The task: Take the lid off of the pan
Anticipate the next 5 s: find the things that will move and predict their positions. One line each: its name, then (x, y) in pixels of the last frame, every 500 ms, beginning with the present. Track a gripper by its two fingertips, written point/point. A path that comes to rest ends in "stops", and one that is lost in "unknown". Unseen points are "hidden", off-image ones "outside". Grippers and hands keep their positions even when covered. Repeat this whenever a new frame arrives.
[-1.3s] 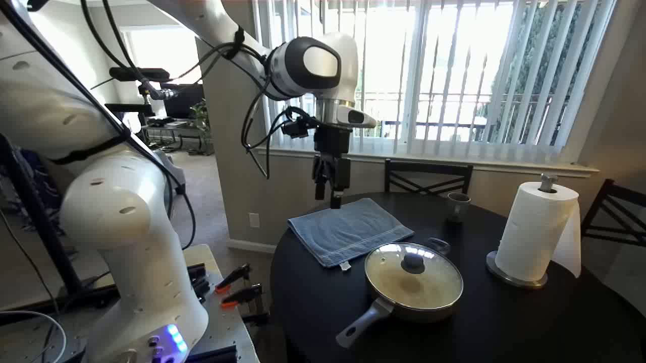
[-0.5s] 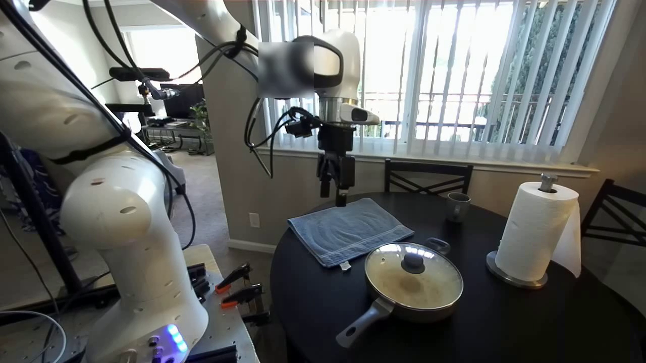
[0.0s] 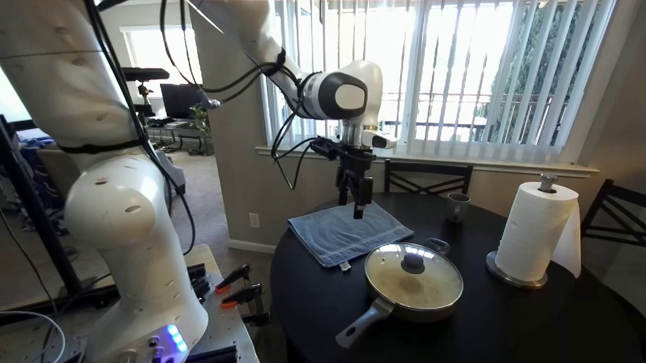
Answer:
gripper: (357, 218)/(343, 206) (366, 235)/(352, 222) (369, 237)/(355, 224) (387, 248)/(379, 230) (392, 250)/(392, 235) (392, 251)/(392, 235) (388, 264)/(392, 248) (394, 276)/(401, 258) (399, 269)/(404, 249) (406, 273)/(410, 254) (405, 276)/(407, 257)

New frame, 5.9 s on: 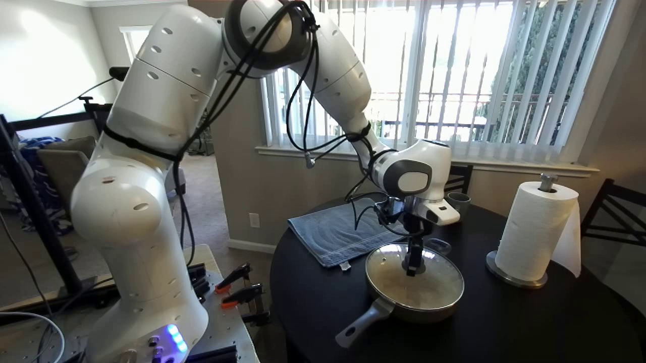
glass pan lid: (415, 275) (415, 275) (415, 275) (417, 275) (416, 269) (405, 249) (386, 229) (360, 214) (343, 217) (339, 222) (341, 225)
gripper: (410, 275)/(410, 257) (411, 273)/(411, 257) (411, 268)/(410, 258) (412, 269)/(412, 258) (416, 265)/(415, 254) (405, 244)/(401, 236) (388, 221)/(381, 215) (360, 207)/(353, 202) (342, 209)/(337, 205) (339, 218)/(335, 214) (345, 212)/(340, 207)

